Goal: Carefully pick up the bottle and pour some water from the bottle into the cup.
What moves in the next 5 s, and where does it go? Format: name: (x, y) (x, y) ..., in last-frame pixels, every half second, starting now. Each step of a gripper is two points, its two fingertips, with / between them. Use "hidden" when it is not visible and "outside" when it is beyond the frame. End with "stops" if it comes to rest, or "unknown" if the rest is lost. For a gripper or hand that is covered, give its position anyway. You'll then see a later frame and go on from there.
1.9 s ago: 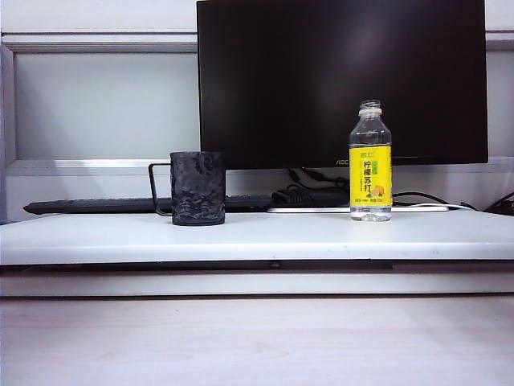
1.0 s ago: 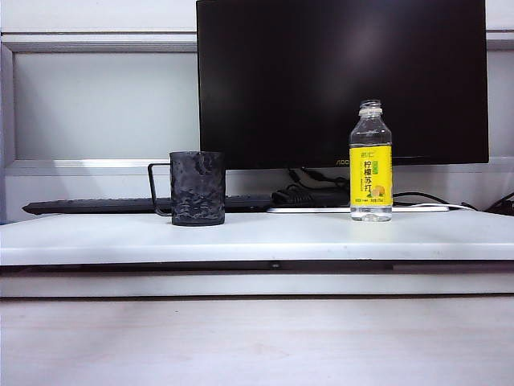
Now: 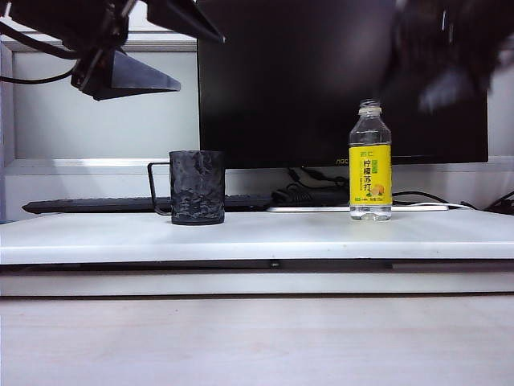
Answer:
clear plastic bottle with yellow label: (370, 164) (370, 164) (370, 164) (370, 164) (371, 164) (373, 163) (373, 162) (374, 119) (340, 115) (331, 126) (312, 112)
robot's left gripper: (177, 85)/(220, 38) (165, 83)/(211, 42) (163, 107)/(210, 69) (163, 107)/(210, 70) (162, 111)/(210, 74) (161, 116)/(209, 79) (160, 119)/(209, 82) (160, 119)/(209, 82) (160, 119)/(208, 82) (157, 114)/(206, 79) (140, 86)/(192, 59)
robot's right gripper: (374, 91)/(418, 100) (347, 133)/(390, 134) (353, 140)/(398, 136) (347, 186)/(391, 180) (347, 170)/(392, 165) (350, 169)/(395, 166) (364, 170)/(385, 168) (366, 130)/(384, 129) (337, 117)/(353, 116) (324, 133)/(339, 130) (306, 122)/(321, 117)

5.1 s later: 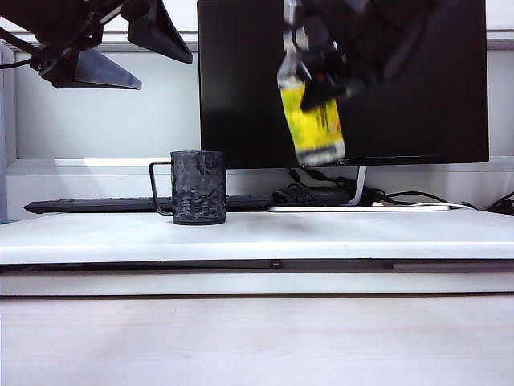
clear plastic bottle with yellow label: (308, 108) (296, 116) (280, 126) (256, 128) (267, 142) (271, 145) (269, 148) (261, 139) (258, 136) (254, 141) (257, 138)
robot's left gripper: (141, 86)/(192, 59) (139, 94)/(191, 68) (137, 96)/(190, 71) (143, 98)/(194, 70) (142, 101)/(193, 73) (142, 101)/(193, 73) (142, 111)/(193, 82) (143, 111)/(193, 82) (141, 116)/(192, 88) stops
robot's right gripper: (303, 108)/(318, 103) (284, 121)/(299, 115) (276, 134)/(289, 124) (252, 142)/(263, 132) (265, 150)/(273, 138) (272, 150)/(276, 135) (271, 155)/(274, 139) (267, 149)/(269, 133) (263, 143)/(263, 127) (263, 150)/(261, 133) (265, 145)/(263, 129)

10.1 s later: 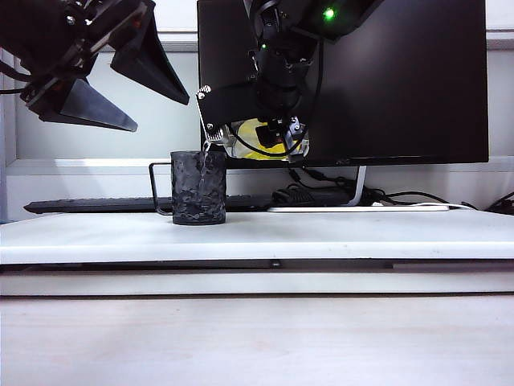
clear plastic bottle with yellow label: (258, 139) (259, 123) (291, 89) (349, 40) (376, 110) (394, 164) (391, 164) (380, 164) (373, 164) stops
robot's left gripper: (136, 128)/(188, 100) (136, 128)/(188, 100) (138, 124)/(190, 96) (134, 90)/(185, 59) (132, 79)/(183, 46) (132, 82)/(183, 49) (132, 85)/(182, 52) (131, 72)/(181, 39) outside outside outside
robot's right gripper: (268, 146)/(263, 130) (264, 134)/(265, 117) (273, 74)/(288, 63) (340, 44)/(360, 38) (377, 145)/(398, 142) (387, 171)/(407, 169) (391, 177)/(411, 177) (358, 211)/(423, 209) (377, 71)/(446, 77) outside outside

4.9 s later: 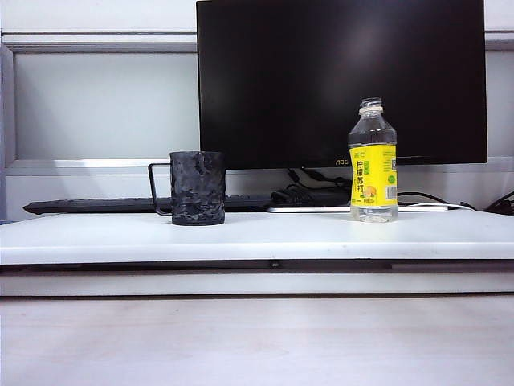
robot's right gripper: outside (512, 9)/outside outside outside outside outside outside outside outside outside outside

